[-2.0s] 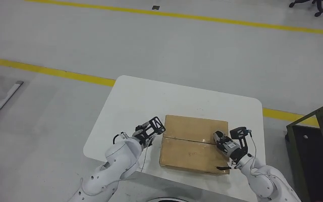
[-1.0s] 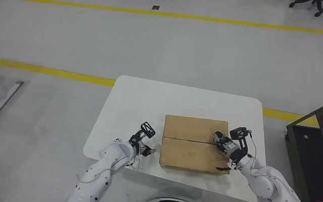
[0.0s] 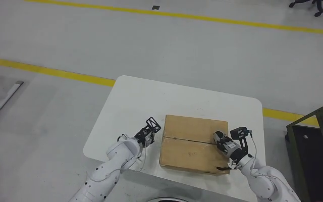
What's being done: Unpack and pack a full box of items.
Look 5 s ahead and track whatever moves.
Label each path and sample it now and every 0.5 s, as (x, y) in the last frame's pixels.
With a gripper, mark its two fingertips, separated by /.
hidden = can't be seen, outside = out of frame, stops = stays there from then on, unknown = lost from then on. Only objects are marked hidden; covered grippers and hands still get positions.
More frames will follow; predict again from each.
robot's left gripper: (154, 130)/(154, 130) (147, 124)/(147, 124) (146, 124)/(147, 126) (135, 117)/(151, 132) (137, 112)/(146, 117) (145, 104)/(161, 118) (157, 100)/(174, 119) (173, 101)/(189, 125) (191, 104)/(205, 136) (178, 100)/(198, 129) (143, 115)/(168, 133)
robot's right gripper: (213, 134)/(213, 134) (213, 134)/(213, 134) (210, 133)/(210, 133) (205, 139)/(206, 139) (205, 140)/(205, 139) (205, 139)/(205, 139) (212, 136)/(212, 136) (234, 128)/(234, 128) (244, 128)/(244, 128) (241, 129)/(249, 129) (239, 132)/(247, 132)

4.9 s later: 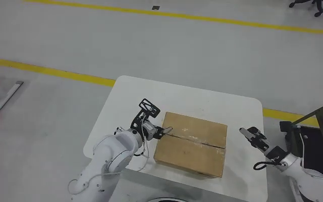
robot's left gripper: (148, 110)/(173, 130) (146, 128)/(168, 144) (145, 130)/(167, 145) (143, 129)/(164, 143) stops
robot's right gripper: (240, 130)/(248, 131) (240, 131)/(248, 130) (225, 143)/(226, 145) (207, 145)/(212, 147) (224, 140)/(230, 147) (213, 144)/(220, 150) (205, 144)/(212, 148) (205, 144)/(205, 144) (212, 144)/(212, 144) (218, 150)/(218, 150) (221, 144)/(221, 144)

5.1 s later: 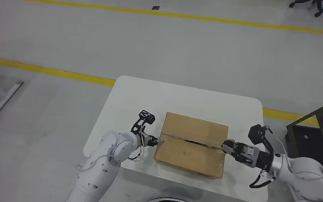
robot's left gripper: (142, 129)/(164, 143) (142, 129)/(163, 142) (142, 129)/(163, 142) (142, 128)/(163, 142) (142, 128)/(163, 142) (142, 128)/(163, 142) (141, 128)/(163, 142) (142, 128)/(163, 141) (142, 128)/(164, 141) (143, 127)/(165, 141) (149, 120)/(171, 137)
robot's right gripper: (220, 146)/(220, 146) (221, 148)/(221, 148) (221, 145)/(221, 145) (224, 151)/(224, 151) (222, 153)/(223, 152) (223, 153)/(223, 153) (221, 150)/(221, 150) (220, 148)/(220, 148) (225, 155)/(225, 155) stops

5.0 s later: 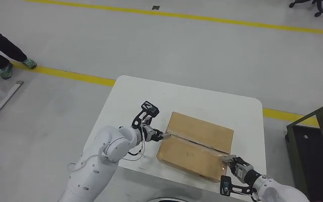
robot's left gripper: (149, 120)/(171, 137) (176, 128)/(180, 132) (179, 133)/(179, 133) (179, 135)/(180, 136) (180, 136)/(180, 136) (180, 137)/(180, 137) (179, 136)/(180, 137) (179, 135)/(180, 136) (178, 134)/(179, 134) (175, 130)/(183, 139) (167, 124)/(185, 145)
robot's right gripper: (224, 157)/(224, 157) (224, 157)/(224, 157) (225, 157)/(225, 156) (225, 158)/(225, 158) (226, 164)/(229, 151) (233, 181)/(247, 151) (244, 167)/(241, 157) (241, 163)/(241, 155) (238, 153)/(238, 157) (229, 156)/(233, 160) (224, 156)/(224, 156)

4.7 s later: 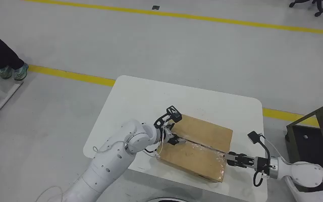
robot's left gripper: (171, 126)/(185, 143) (166, 124)/(184, 145) (165, 123)/(183, 143) (161, 118)/(180, 138) (134, 117)/(157, 132) (130, 117)/(154, 131) (130, 117)/(154, 131) (130, 117)/(154, 131) (130, 117)/(154, 131) (130, 117)/(154, 131) (118, 115)/(144, 125)
robot's right gripper: (224, 157)/(227, 159) (225, 156)/(225, 156) (228, 154)/(228, 154) (233, 148)/(233, 148) (213, 149)/(213, 149) (188, 143)/(188, 142) (193, 139)/(193, 139) (202, 144)/(202, 144) (215, 150)/(215, 150) (214, 150)/(214, 150) (182, 143)/(182, 143)

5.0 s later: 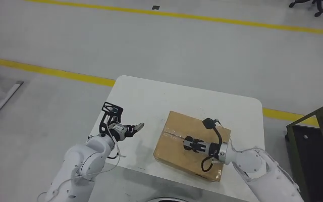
robot's left gripper: (118, 115)/(144, 125) (118, 115)/(144, 125) (118, 115)/(144, 125) (118, 115)/(144, 125) (118, 115)/(144, 125) (118, 115)/(144, 125) (118, 115)/(144, 125) (107, 110)/(136, 117) (98, 101)/(133, 112) (99, 106)/(134, 118) (99, 107)/(134, 118)
robot's right gripper: (182, 143)/(182, 143) (174, 135)/(174, 135) (185, 138)/(186, 138) (203, 147)/(203, 147) (226, 151)/(226, 151) (272, 127)/(272, 127) (269, 129)/(269, 129) (276, 142)/(276, 142) (282, 141)/(282, 141) (273, 140)/(273, 140) (293, 137)/(293, 138)

